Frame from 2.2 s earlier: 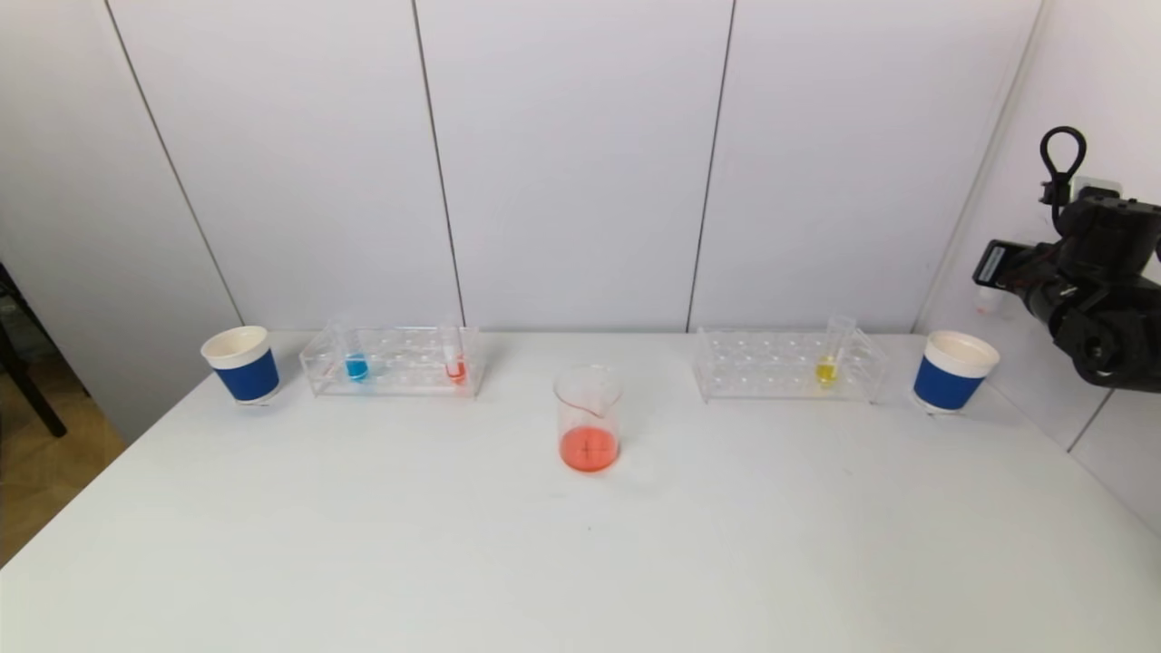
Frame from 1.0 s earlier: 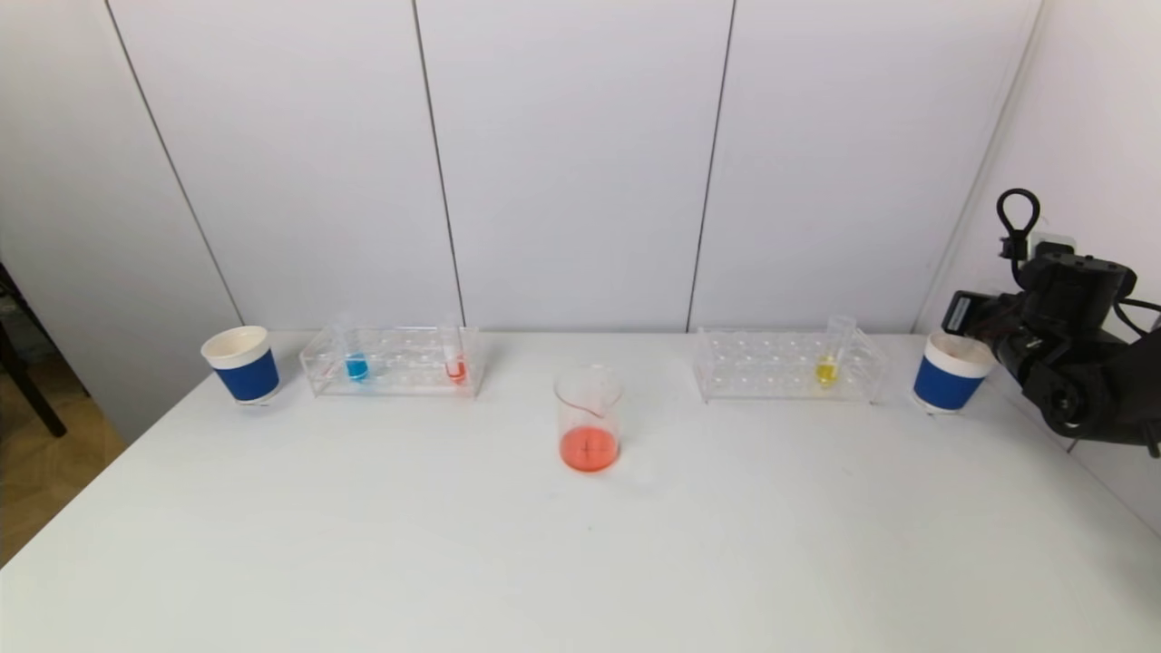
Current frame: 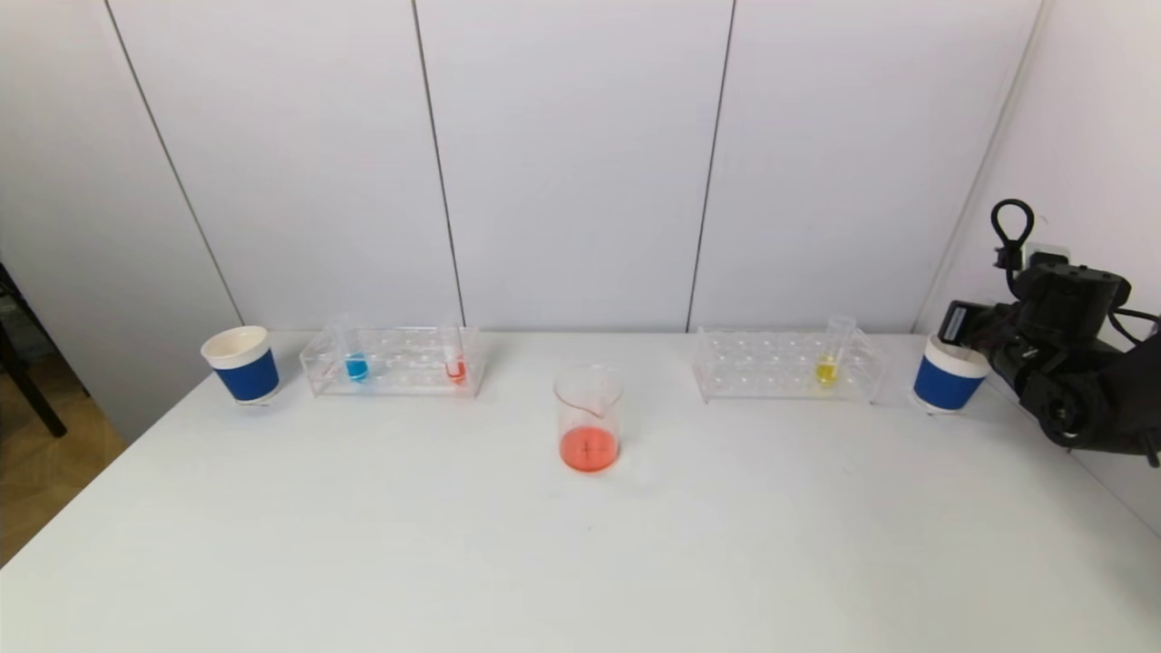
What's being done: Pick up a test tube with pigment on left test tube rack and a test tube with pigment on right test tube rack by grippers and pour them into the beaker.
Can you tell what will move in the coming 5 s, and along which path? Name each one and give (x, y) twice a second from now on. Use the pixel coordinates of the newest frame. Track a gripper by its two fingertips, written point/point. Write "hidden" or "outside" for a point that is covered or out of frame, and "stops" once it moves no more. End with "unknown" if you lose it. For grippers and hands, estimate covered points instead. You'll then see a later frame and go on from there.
right gripper: (940, 336)/(951, 328) (943, 337)/(943, 321) (953, 332)/(934, 302) (972, 309)/(952, 275) (998, 283)/(976, 247) outside outside outside outside outside outside

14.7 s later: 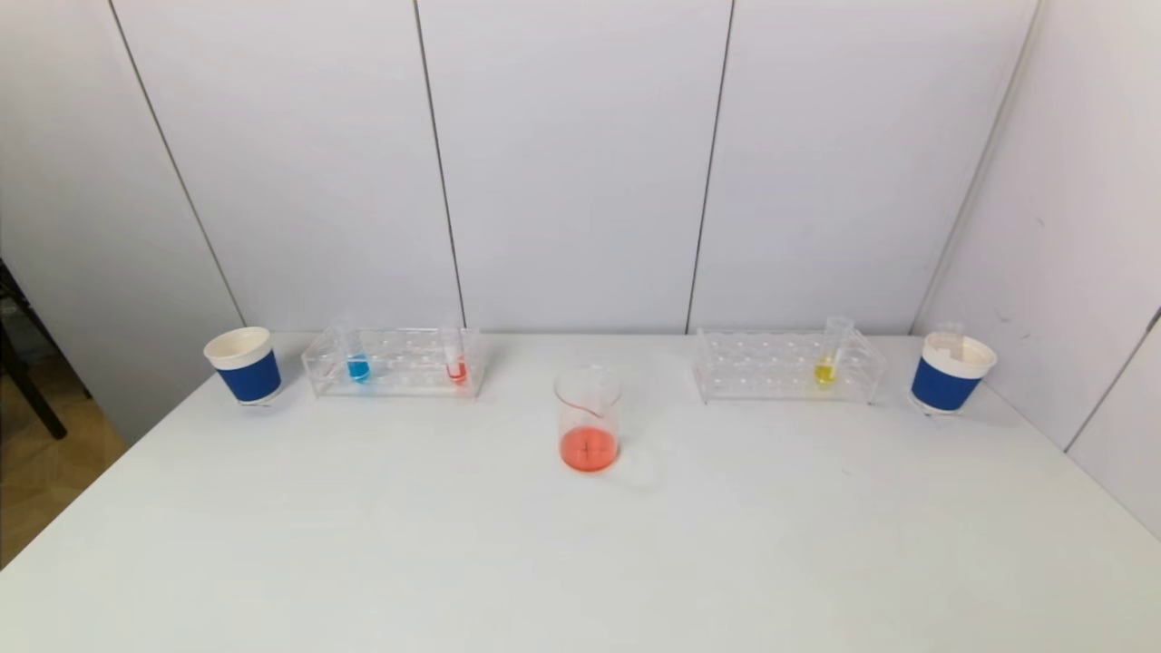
left gripper: outside outside outside outside outside outside outside outside (9, 241)/(158, 243) (102, 251)/(231, 253) (204, 278)/(307, 281)

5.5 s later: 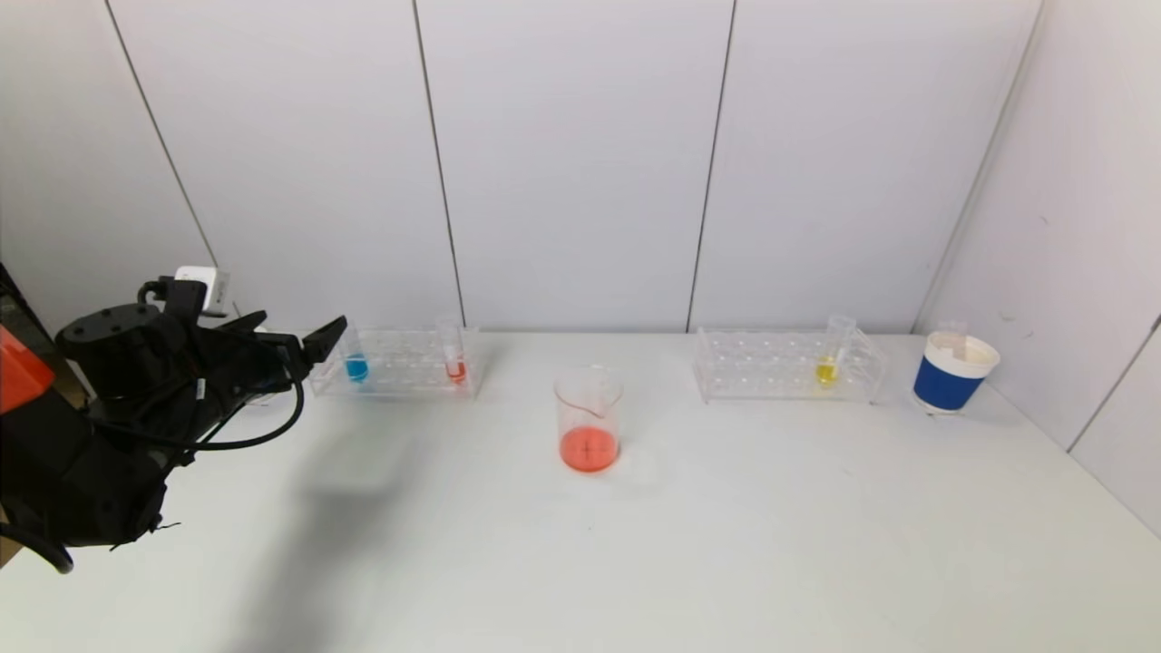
left gripper: (265, 316)/(345, 321) (272, 340)/(343, 348) (276, 345)/(345, 352) (284, 337)/(351, 346) (297, 331)/(360, 341) (305, 328)/(368, 339) (308, 328)/(371, 339) (323, 332)/(364, 338) (335, 334)/(359, 337) stops

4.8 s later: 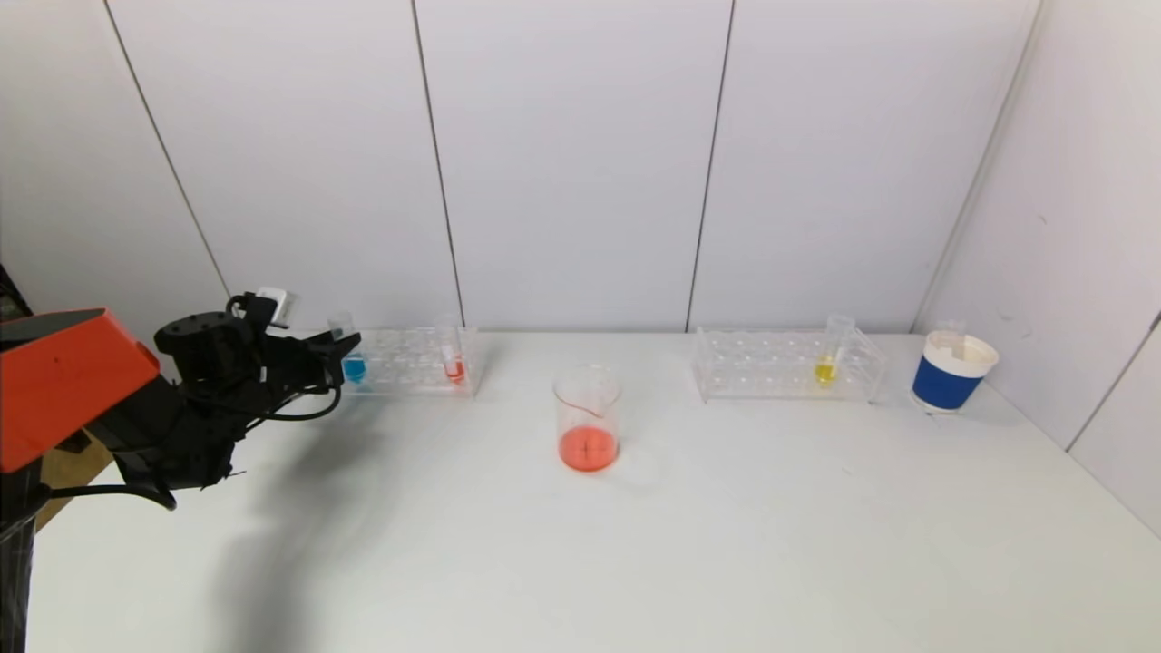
test tube with blue liquid: (348, 348) (338, 331) (328, 314) (318, 294) (308, 274) (303, 256) (314, 240) (346, 229) (365, 212) (408, 226) (434, 234)
left gripper: (337, 334)/(359, 337) (327, 317)/(350, 320) (317, 300)/(340, 303) (307, 278)/(332, 283) (297, 256)/(323, 261) (293, 236)/(320, 244) (304, 218)/(331, 227) (335, 206)/(364, 217) (354, 187)/(383, 201) (401, 202)/(428, 219) (430, 210)/(455, 230)

